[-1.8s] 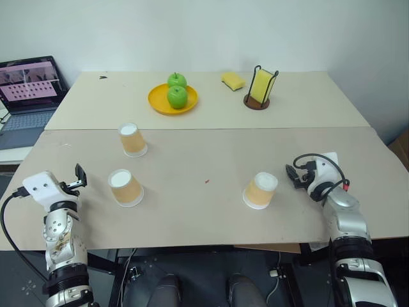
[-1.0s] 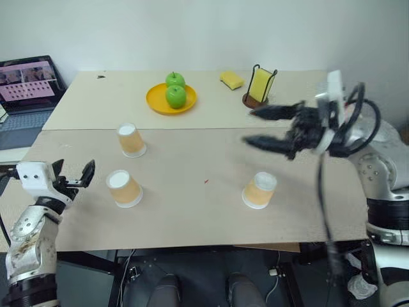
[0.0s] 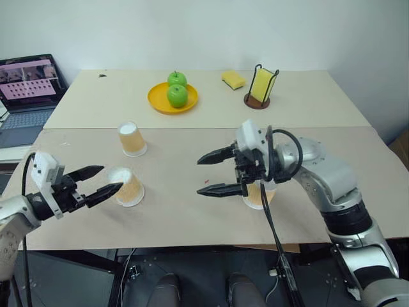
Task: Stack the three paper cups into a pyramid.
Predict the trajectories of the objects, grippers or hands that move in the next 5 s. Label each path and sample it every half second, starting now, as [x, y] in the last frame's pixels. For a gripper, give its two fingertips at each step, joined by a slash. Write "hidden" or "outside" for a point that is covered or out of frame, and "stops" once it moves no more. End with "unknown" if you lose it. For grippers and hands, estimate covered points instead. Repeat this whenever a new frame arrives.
tan paper cup: [127, 187] [128, 189] [130, 191] [146, 180] [162, 169] [190, 170] [204, 170] stops
left gripper: [104, 167]/[123, 184] [102, 171]/[121, 188] [108, 176]/[123, 194] [131, 164]/[147, 182] [155, 152]/[170, 170] [190, 152]/[203, 171] [206, 152]/[213, 175] [197, 132]/[202, 157] [161, 134]/[176, 149] [126, 136]/[150, 140] [121, 129]/[146, 130]
right gripper: [196, 192]/[197, 163] [195, 191]/[196, 163] [194, 190]/[196, 163] [195, 186]/[199, 160] [197, 182]/[203, 157] [199, 176]/[207, 151] [200, 172]/[210, 148] [198, 173]/[208, 149] [195, 173]/[204, 150] stops

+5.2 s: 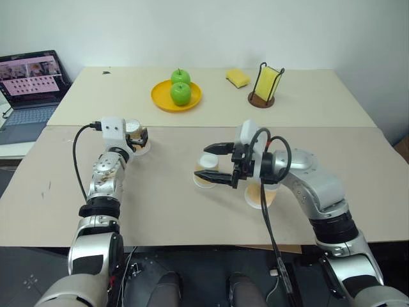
tan paper cup: [137, 137] [134, 134] [157, 164] [164, 166] [170, 168] [176, 169] stops
left gripper: [121, 127]/[146, 128] [121, 126]/[141, 126] [152, 155]/[166, 162] [160, 151]/[171, 164] [169, 147]/[177, 166] [178, 145]/[186, 166] [172, 128]/[183, 147] [141, 128]/[156, 137] [149, 131]/[157, 139] [148, 144]/[161, 164] [151, 145]/[162, 169]
right gripper: [194, 173]/[203, 150] [194, 173]/[204, 150] [197, 173]/[207, 150] [198, 173]/[209, 151] [200, 173]/[211, 151] [200, 173]/[211, 152] [200, 173]/[211, 152] [205, 171]/[216, 150] [235, 169]/[248, 148] [287, 184]/[304, 168] [270, 191]/[283, 177]

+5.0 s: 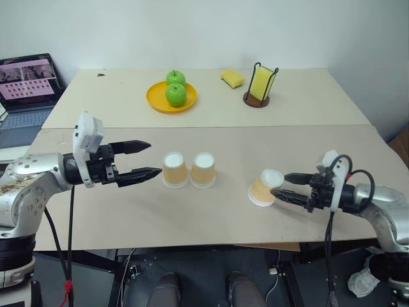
tan paper cup: [267, 189] [261, 188] [244, 173] [222, 155] [199, 138] [193, 141] [189, 141] [184, 145] stops
left gripper: [151, 145]/[162, 169] [155, 151]/[165, 177] [155, 150]/[164, 175] [154, 149]/[163, 174] [154, 148]/[163, 173] [155, 148]/[164, 173] [155, 148]/[164, 173] [155, 149]/[164, 173] [155, 150]/[164, 173] [151, 149]/[163, 171] [141, 145]/[157, 164]
right gripper: [270, 191]/[283, 177] [256, 187]/[270, 171] [239, 171]/[250, 154] [217, 154]/[225, 134] [195, 136]/[200, 114] [187, 140]/[192, 118] [182, 139]/[187, 118] [177, 144]/[182, 122] [174, 143]/[180, 120] [181, 131]/[188, 110] [208, 86]/[220, 67]

